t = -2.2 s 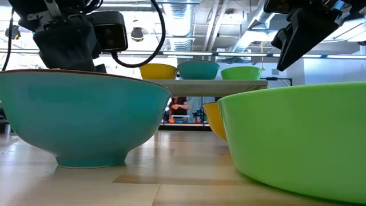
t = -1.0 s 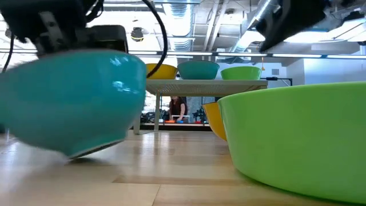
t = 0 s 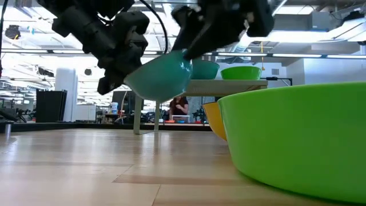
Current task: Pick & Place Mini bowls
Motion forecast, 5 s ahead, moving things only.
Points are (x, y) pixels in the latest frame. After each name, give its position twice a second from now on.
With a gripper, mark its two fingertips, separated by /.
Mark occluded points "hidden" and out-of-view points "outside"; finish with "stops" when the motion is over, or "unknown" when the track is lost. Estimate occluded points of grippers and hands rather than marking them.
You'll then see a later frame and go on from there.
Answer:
teal bowl: (158, 76) (158, 86) (158, 88) (175, 58) (192, 27) (202, 25) (200, 47) (200, 55) (201, 59) (201, 66) (201, 66)
robot's left gripper: (151, 90)/(151, 89) (148, 94)/(148, 92) (147, 96)/(150, 92) (148, 71)/(151, 62) (139, 34)/(139, 24) (137, 42)/(138, 32) stops
robot's right gripper: (187, 59)/(173, 57) (182, 90)/(172, 89) (178, 92)/(176, 92) (207, 93)/(204, 93) (209, 33)/(208, 33) (203, 27)/(203, 27) (201, 54)/(200, 54) (202, 57)/(202, 57) (204, 59)/(203, 59) (203, 54)/(201, 54) (217, 10)/(215, 11)

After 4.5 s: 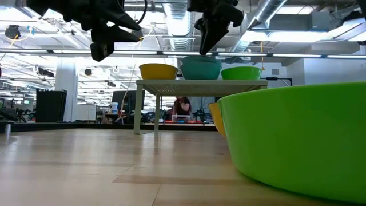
yellow bowl: (249, 122) (249, 122) (249, 122) (249, 122) (249, 122) (249, 122) (250, 122) (250, 122) (248, 120) (237, 110) (217, 86)
robot's left gripper: (138, 40)/(138, 30) (138, 39)/(139, 29) (139, 13)/(135, 2) outside (195, 37)/(187, 29) (208, 89)/(196, 95) (224, 78)/(214, 87) (219, 87)/(207, 96) (215, 107)/(202, 119) (213, 123)/(208, 129) (208, 90)/(208, 91)
robot's right gripper: (203, 54)/(201, 54) (217, 10)/(215, 11) outside (297, 54)/(292, 57) (282, 59)/(278, 62) (282, 60)/(278, 63) (281, 60)/(278, 62) (281, 60)/(278, 63) (282, 61)/(279, 64) (284, 67)/(284, 68) (285, 68)/(284, 68)

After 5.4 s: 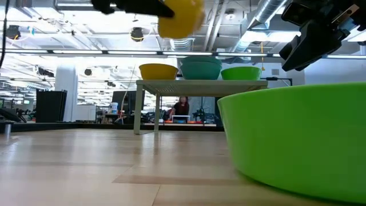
yellow bowl: (181, 15) (154, 40) (150, 47) (152, 49) (154, 52) (155, 37) (153, 39) (152, 54) (156, 63) (159, 64) (159, 66)
robot's left gripper: (173, 14)/(173, 14) (147, 38)/(147, 38) (142, 55)/(142, 55) (141, 56)/(141, 56) (140, 58)/(139, 58) (141, 36)/(140, 36) (146, 48)/(145, 49) (138, 57)/(137, 57) (140, 66)/(139, 67) (147, 62)/(145, 63) (151, 59)/(147, 61)

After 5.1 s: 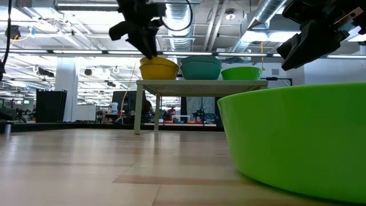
robot's left gripper: (154, 57)/(150, 59) (151, 20)/(150, 17) (129, 12)/(124, 7) (141, 47)/(138, 45) stops
robot's right gripper: (284, 67)/(284, 67) (277, 57)/(277, 57) (271, 36)/(267, 40) (308, 47)/(299, 57) (355, 106)/(343, 111) (354, 119)/(350, 120) (344, 104)/(336, 107) (344, 120)/(331, 122) (347, 123)/(345, 123) (255, 46)/(255, 46) (217, 31)/(218, 31)

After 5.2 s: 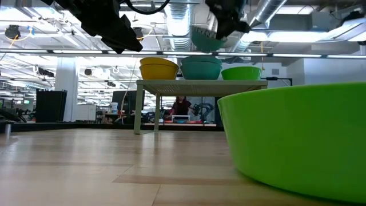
teal bowl: (208, 39) (210, 61) (208, 62) stops
robot's left gripper: (140, 49)/(138, 47) (140, 49)/(138, 47) (140, 49)/(138, 47) (140, 49)/(138, 46) (140, 49)/(138, 46) (140, 49)/(138, 46) (141, 50)/(137, 45) (143, 48)/(139, 43) (144, 46)/(141, 41) (146, 43)/(143, 38) (154, 30)/(151, 24)
robot's right gripper: (217, 41)/(217, 41) (219, 63)/(219, 63) (217, 63)/(218, 63) (215, 60)/(216, 62) (213, 48)/(215, 52) (229, 1)/(229, 8) (328, 8)/(323, 18) outside outside outside outside

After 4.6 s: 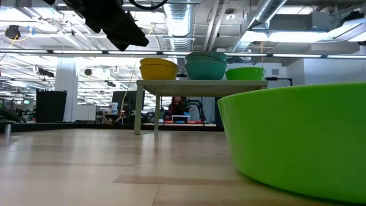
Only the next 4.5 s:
yellow bowl: hidden hidden hidden hidden hidden hidden hidden (251, 118) (245, 109) (236, 96)
robot's left gripper: (146, 43)/(143, 38) (158, 25)/(155, 18) (160, 11)/(154, 6) (189, 38)/(178, 38) (234, 59)/(228, 65) (238, 97)/(230, 107) (236, 100)/(228, 110) (224, 114)/(216, 123) (218, 120)/(217, 120) (215, 120)/(214, 120)
robot's right gripper: outside outside (300, 115)/(300, 116) (285, 115)/(286, 116) (284, 122)/(286, 124) (267, 114)/(270, 118) (242, 100)/(246, 106) (251, 103)/(254, 109) (258, 104)/(260, 110) (239, 74)/(240, 81)

